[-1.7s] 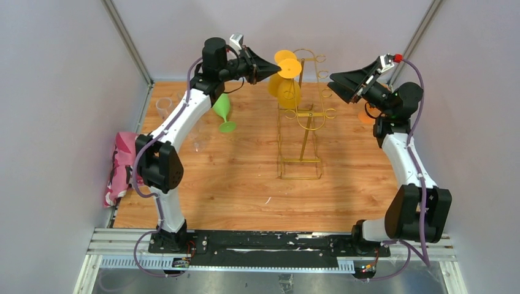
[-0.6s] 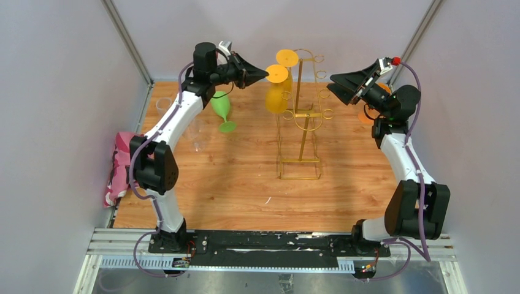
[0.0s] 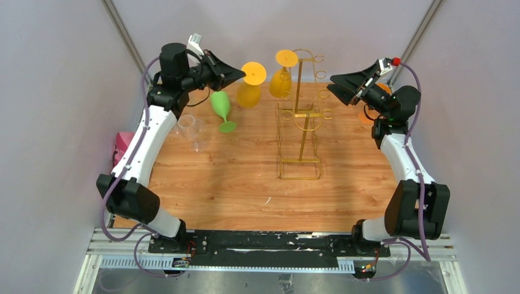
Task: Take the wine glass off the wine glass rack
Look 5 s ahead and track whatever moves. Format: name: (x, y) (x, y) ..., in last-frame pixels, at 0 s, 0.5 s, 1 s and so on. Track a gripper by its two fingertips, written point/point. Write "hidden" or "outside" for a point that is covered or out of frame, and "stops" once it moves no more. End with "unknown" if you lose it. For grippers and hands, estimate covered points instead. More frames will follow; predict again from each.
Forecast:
yellow wine glass: (250, 88) (267, 86) (284, 84) (288, 76) (290, 80) (290, 83) (294, 91) (303, 95) (346, 68) (394, 100) (381, 132)
robot's left gripper: (244, 73)/(244, 73) (245, 66)/(245, 66) (264, 83)/(264, 83) (260, 84)/(260, 84) (264, 88)/(264, 89) (256, 92)/(256, 93) (255, 78)/(255, 79) (255, 72)/(255, 73) (236, 51)/(236, 51) (224, 70)/(224, 70) (220, 88)/(221, 88)
robot's right gripper: (332, 76)/(328, 85) (332, 73)/(333, 76) (328, 83)/(329, 75) (319, 86)/(314, 78) (308, 88)/(303, 80) (305, 89)/(301, 81) (313, 107)/(310, 100) (311, 105)/(311, 105) (366, 49)/(366, 49) (389, 88)/(389, 88) (373, 123)/(373, 123)

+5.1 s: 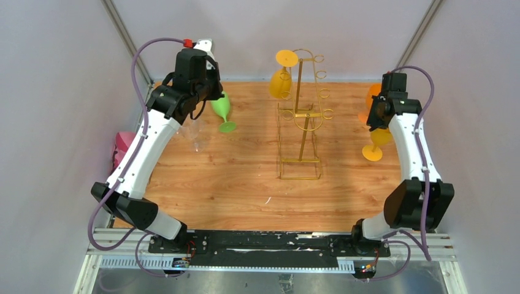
yellow wine glass: (379, 138) (375, 136) (376, 132) stops
yellow wine glass: (282, 77) (282, 77) (282, 77) (282, 77) (282, 77) (282, 77) (282, 77) (282, 77) (282, 82) (283, 91) (266, 84)
robot's left gripper: (220, 87)/(221, 87) (220, 86)/(220, 86) (222, 85)/(222, 85) (223, 86)/(223, 86) (234, 83)/(237, 83) (271, 59)/(272, 58) (275, 47)/(276, 44) (272, 58)/(275, 53) (274, 57)/(278, 53) (269, 66)/(275, 62) (258, 77)/(265, 74)
robot's right gripper: (373, 125)/(373, 125) (370, 124)/(370, 124) (372, 119)/(372, 119) (365, 115)/(373, 118) (378, 102)/(387, 105) (384, 90)/(395, 93) (380, 91)/(390, 94) (377, 91)/(387, 93) (377, 91)/(387, 93) (375, 91)/(385, 93) (372, 90)/(382, 92)

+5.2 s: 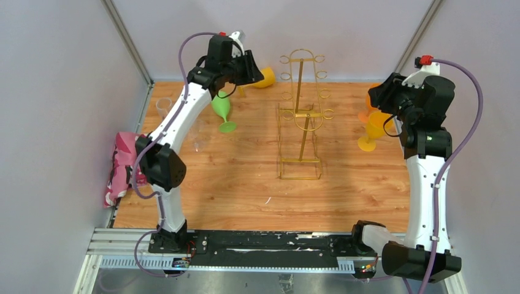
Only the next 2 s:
robot's left gripper: (255, 78)/(263, 76) (201, 75)/(217, 76) (180, 85)/(199, 84) (178, 85)/(198, 84) unknown

